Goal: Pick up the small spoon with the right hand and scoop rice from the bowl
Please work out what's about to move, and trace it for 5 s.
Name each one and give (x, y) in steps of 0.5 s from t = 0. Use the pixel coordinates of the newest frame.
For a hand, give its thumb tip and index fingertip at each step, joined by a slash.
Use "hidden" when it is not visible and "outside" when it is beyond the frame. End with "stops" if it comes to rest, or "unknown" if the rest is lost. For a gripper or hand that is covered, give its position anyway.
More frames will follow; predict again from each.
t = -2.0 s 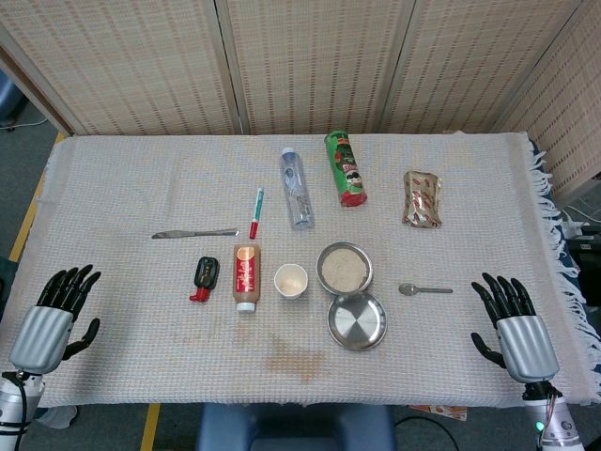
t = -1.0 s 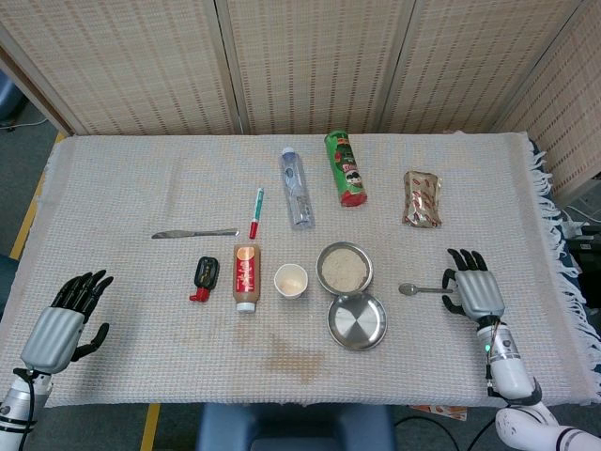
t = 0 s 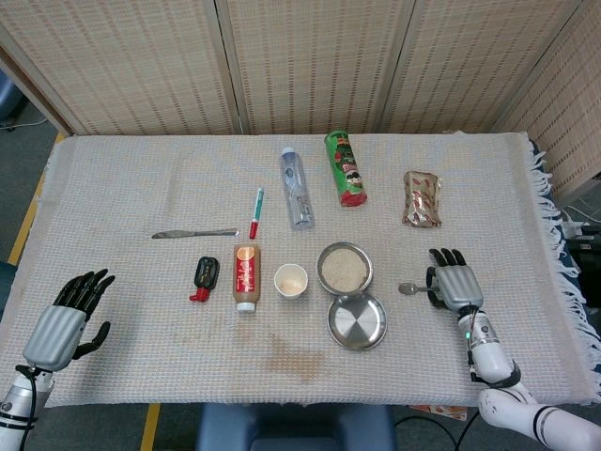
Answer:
small metal spoon: (424, 289) (422, 290) (421, 290) (419, 287) (417, 287) (418, 284) (417, 273) (386, 249) (363, 254) (358, 258) (358, 264)
right robot hand: (430, 292)/(429, 285) (428, 292)/(428, 285) (426, 292)/(426, 285) (424, 289)/(424, 283) (424, 289)/(424, 283) (424, 288)/(424, 282) (424, 278)/(424, 271) (393, 251)/(387, 241) (365, 257)/(357, 245) (356, 262)/(349, 250) (359, 266)/(353, 254)

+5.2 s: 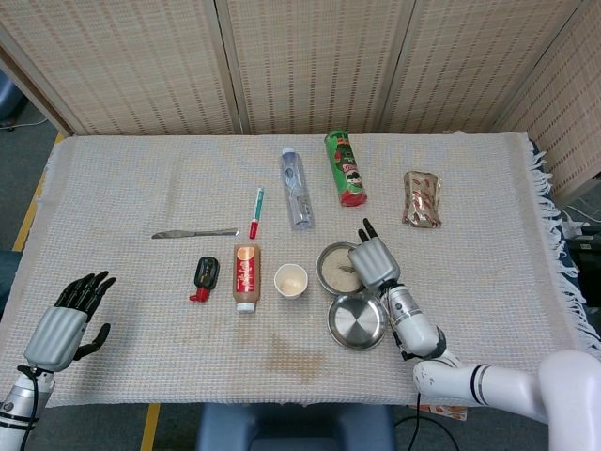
small metal spoon: (358, 266) (360, 264) (358, 266) (339, 265) (317, 265) (307, 269) (302, 269) (302, 268) (317, 276) (341, 304) (357, 319)
right robot hand: (362, 268)/(356, 256) (367, 268)/(362, 255) (367, 269)/(362, 258) (347, 268)/(343, 258) (325, 267)/(320, 258) (311, 270)/(304, 260) (306, 270)/(296, 260) (307, 269)/(303, 259) (319, 279)/(311, 270) (349, 308)/(346, 297) (364, 320)/(357, 305)

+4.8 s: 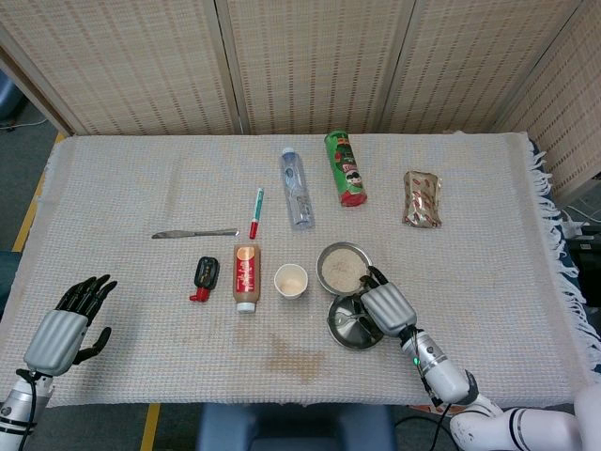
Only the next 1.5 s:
right robot hand: (362, 319)/(357, 309) (368, 320)/(357, 298) (403, 313)/(389, 276) (466, 327)/(460, 277)

